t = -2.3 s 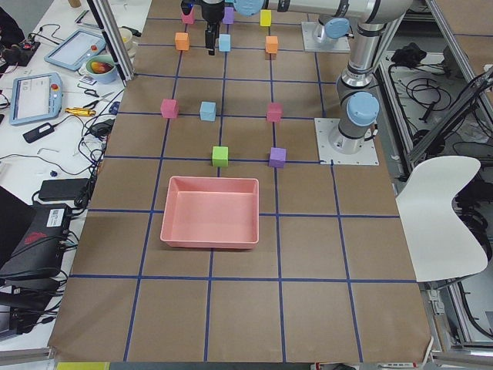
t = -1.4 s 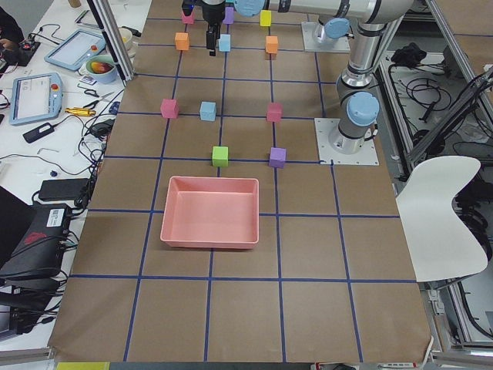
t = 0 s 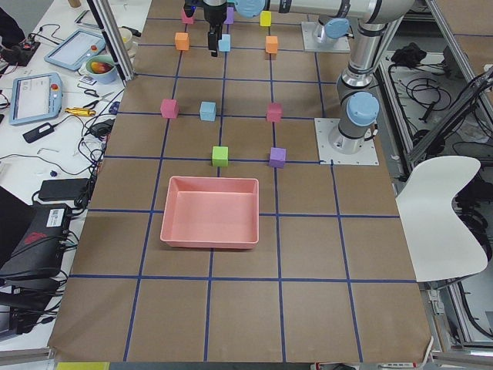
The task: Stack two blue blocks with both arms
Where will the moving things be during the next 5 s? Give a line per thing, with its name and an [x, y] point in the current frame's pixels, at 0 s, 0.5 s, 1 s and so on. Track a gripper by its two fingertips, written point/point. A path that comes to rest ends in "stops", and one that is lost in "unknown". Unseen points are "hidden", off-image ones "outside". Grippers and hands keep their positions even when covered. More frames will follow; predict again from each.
light blue block: [224, 42] [224, 42] [224, 42] hidden hidden hidden hidden hidden hidden [260, 73] [260, 74]
robot's left gripper: [215, 58]/[219, 42] [214, 65]/[219, 49] [217, 82]/[221, 66] [217, 101]/[221, 86] [213, 111]/[217, 97] [208, 114]/[212, 100] [206, 116]/[210, 103] [206, 115]/[208, 107] [204, 112]/[205, 105] stops
robot's right gripper: outside [225, 21]/[224, 11] [227, 35]/[226, 26] [227, 42]/[226, 33] [226, 47]/[225, 38] [224, 46]/[224, 40] [227, 51]/[229, 45] [245, 70]/[247, 64] [256, 77]/[257, 71] [260, 77]/[260, 70] [258, 77]/[260, 66]

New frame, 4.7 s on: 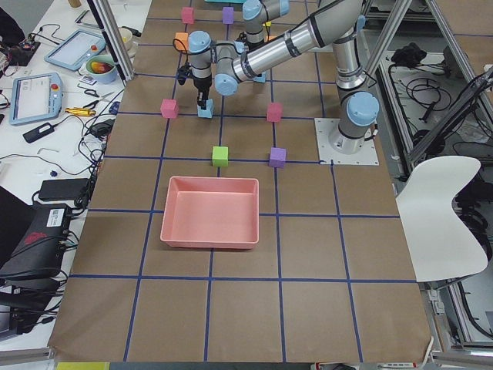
light blue block: [205, 109] [208, 100] [211, 91] [225, 78] [238, 71] [251, 65] [257, 63] [259, 63] stops
robot's left gripper: [204, 110]/[206, 103] [205, 107]/[207, 100] [211, 91]/[213, 85] [225, 79]/[226, 73] [243, 66]/[244, 60] [254, 65]/[254, 59] [257, 64]/[257, 58] [260, 63]/[259, 57] stops
robot's right gripper: [260, 77]/[261, 69] [256, 76]/[257, 64] [237, 50]/[239, 40] [226, 24]/[229, 14] [228, 2]/outside outside outside outside outside stops

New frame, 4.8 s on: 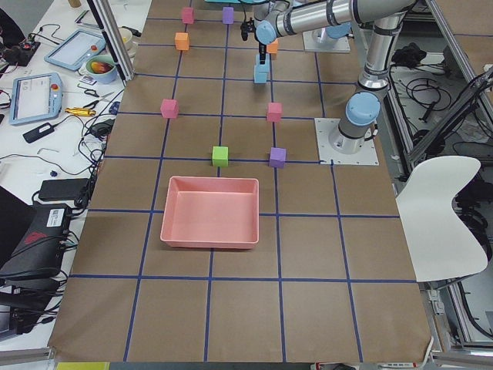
robot's left gripper: [262, 65]/[262, 59] [261, 64]/[261, 58] [261, 65]/[261, 59] [261, 66]/[261, 54] [258, 62]/[258, 49] [248, 63]/[249, 49] [244, 57]/[247, 43] [232, 44]/[235, 29] [223, 48]/[226, 34] stops

